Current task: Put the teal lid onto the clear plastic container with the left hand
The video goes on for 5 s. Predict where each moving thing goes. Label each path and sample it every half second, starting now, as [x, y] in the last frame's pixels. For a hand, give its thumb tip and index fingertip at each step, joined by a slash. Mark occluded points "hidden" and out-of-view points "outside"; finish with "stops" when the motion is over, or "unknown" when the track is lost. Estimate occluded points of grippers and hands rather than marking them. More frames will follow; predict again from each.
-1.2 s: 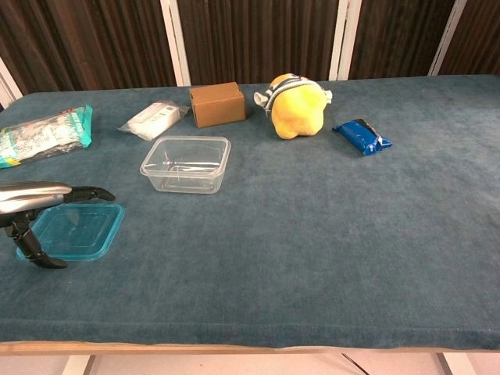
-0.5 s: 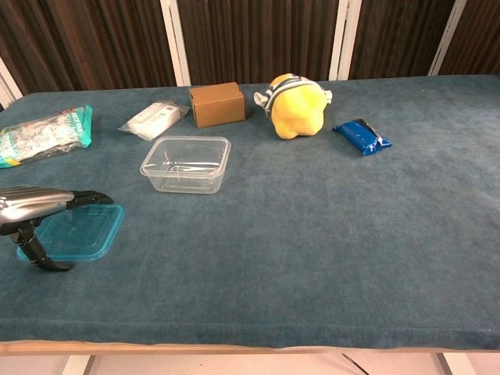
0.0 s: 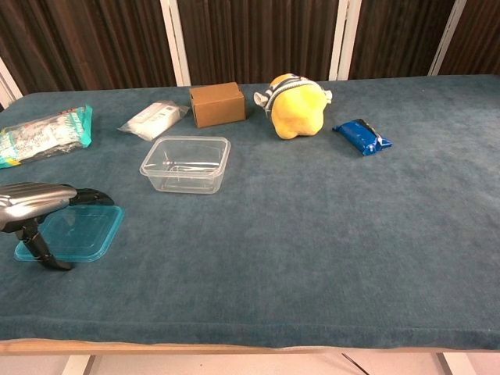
teal plastic lid: [70, 233] [64, 198] [103, 139] [177, 132] [197, 138] [187, 147] [178, 152] [176, 149] [180, 149] [185, 150] [187, 150]
left robot hand: [72, 267]/[114, 204] [69, 232]/[106, 166] [110, 172]/[138, 106] [185, 161]/[208, 104] [205, 167]/[227, 112] [196, 176]/[217, 124] [186, 180]/[208, 129] [186, 177]/[207, 127] [188, 176]/[210, 122] [190, 174]/[210, 122] [191, 166]/[216, 117]

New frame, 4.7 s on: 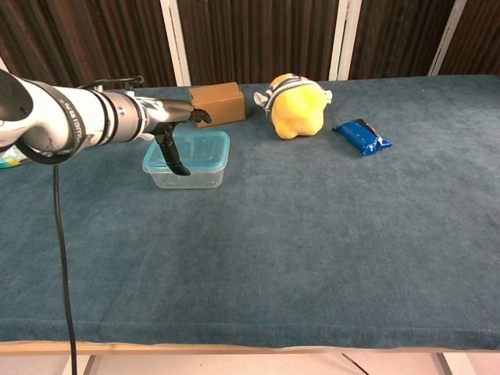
left robot hand: [190, 173]/[210, 122] [192, 162]/[219, 114] [186, 177]/[215, 133] [189, 153]/[217, 110] [169, 142]/[195, 113] [158, 143]/[183, 121] [160, 147]/[184, 126] [164, 134]/[195, 108] [155, 158]/[187, 133] [155, 163]/[187, 138] [156, 166]/[187, 142]

